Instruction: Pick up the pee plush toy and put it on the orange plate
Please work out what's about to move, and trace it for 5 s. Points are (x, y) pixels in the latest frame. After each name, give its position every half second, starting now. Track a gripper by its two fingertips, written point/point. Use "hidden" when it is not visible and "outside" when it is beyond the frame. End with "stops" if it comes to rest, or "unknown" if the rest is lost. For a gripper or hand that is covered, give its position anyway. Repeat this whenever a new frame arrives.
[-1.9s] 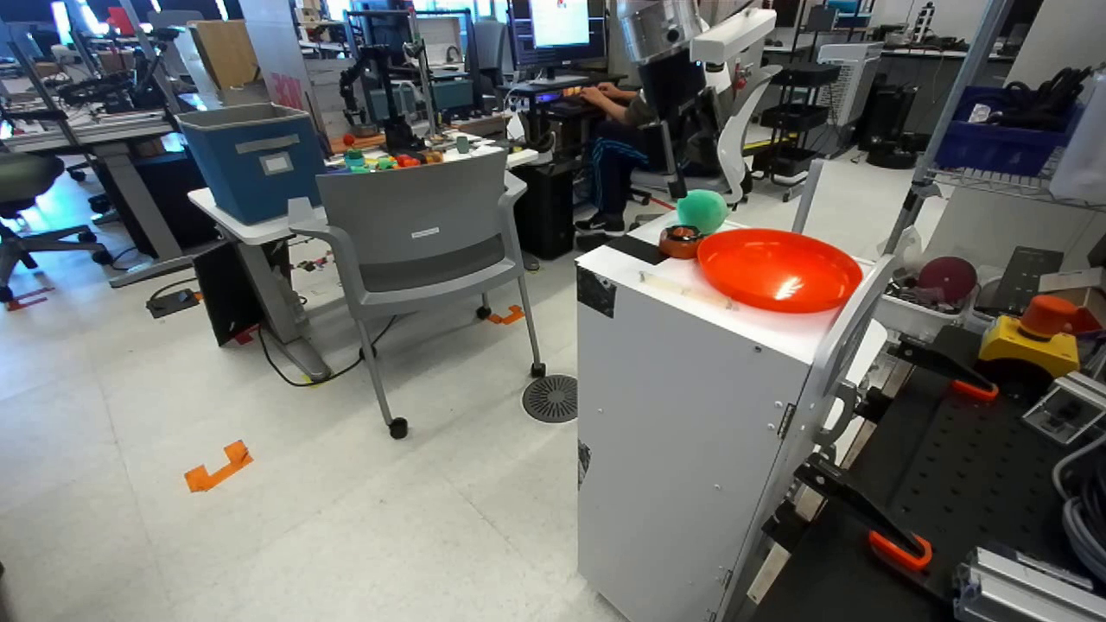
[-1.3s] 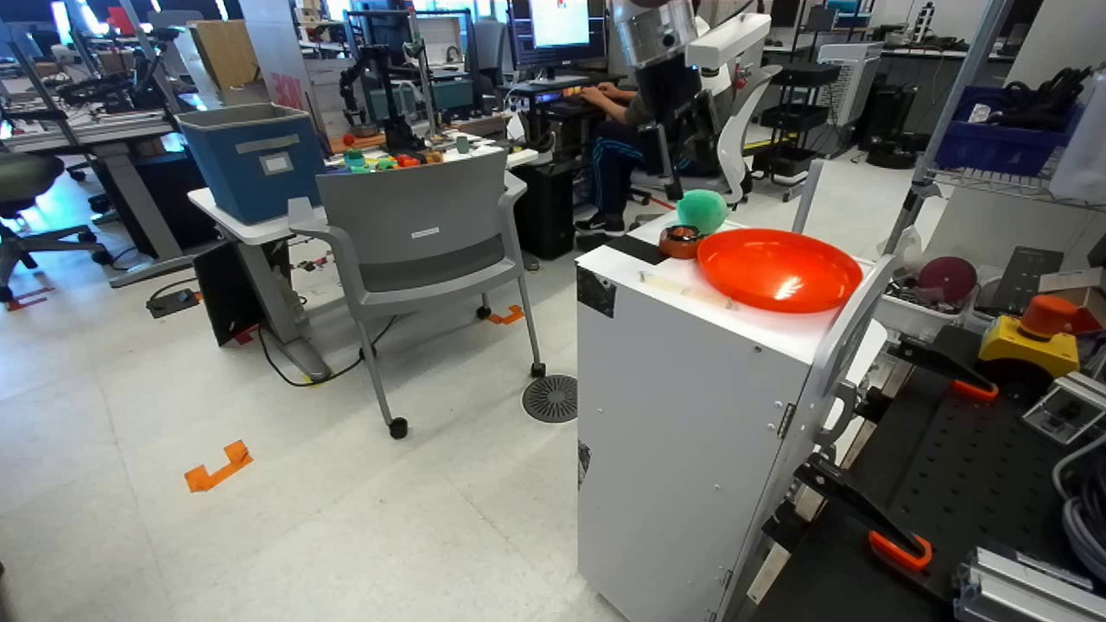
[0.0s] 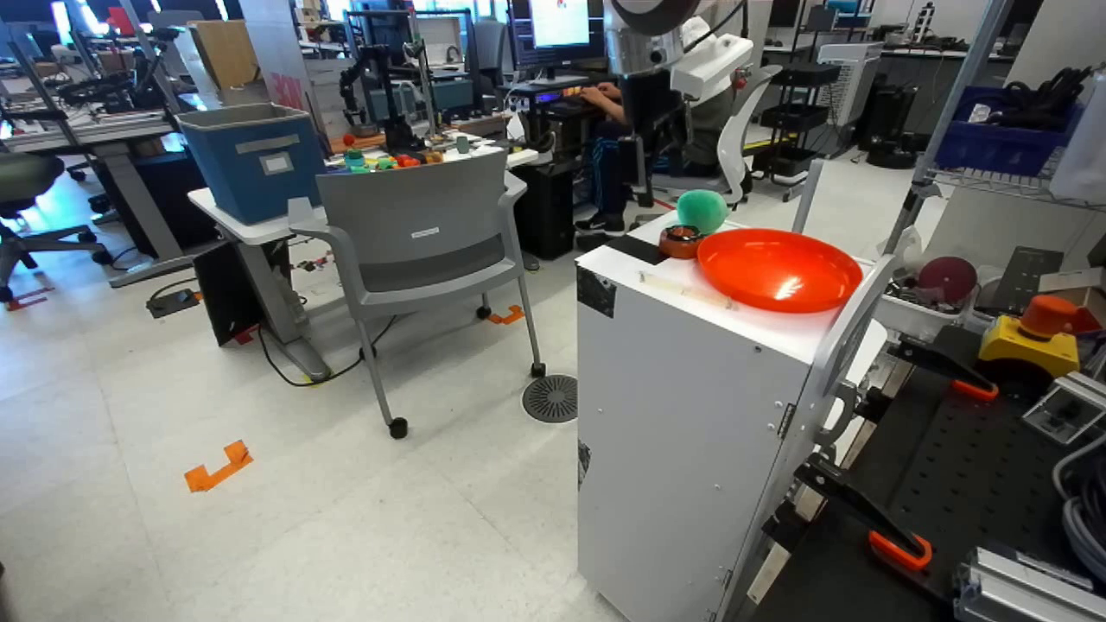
gripper: (676, 177)/(648, 205) (669, 197)/(643, 228) (672, 181)/(645, 211) (684, 179)/(657, 210) (690, 184)/(664, 214) (695, 187)/(669, 217) (704, 190)/(678, 220) (710, 193)/(685, 223) (705, 205)/(691, 222) stops

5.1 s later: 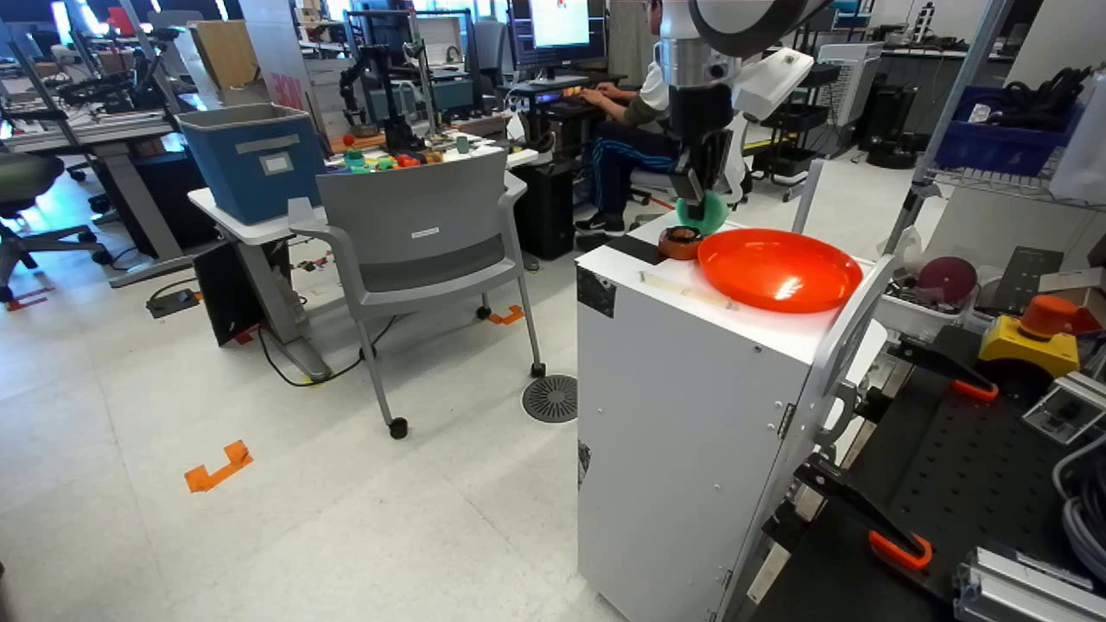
green pea plush toy: (702, 213) (702, 204) (702, 195) (704, 186) (713, 173) (730, 174) (737, 181) stops
gripper: (703, 210)/(697, 217) (700, 205)/(694, 212) (701, 193)/(695, 200) (707, 185)/(700, 192) (713, 170)/(706, 177) (731, 171)/(724, 178) (738, 178)/(731, 186) stops

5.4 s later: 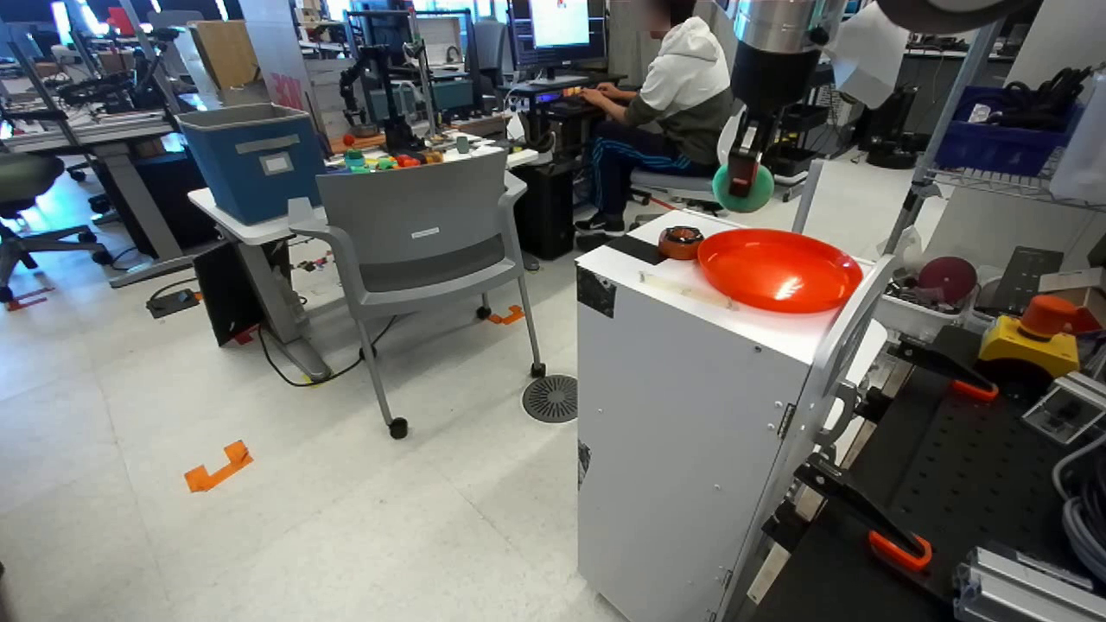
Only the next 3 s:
green pea plush toy: (743, 187) (752, 196) (829, 266) (821, 256) stops
gripper: (741, 182)/(737, 192) (750, 173)/(736, 205) (755, 165)/(737, 210) stops

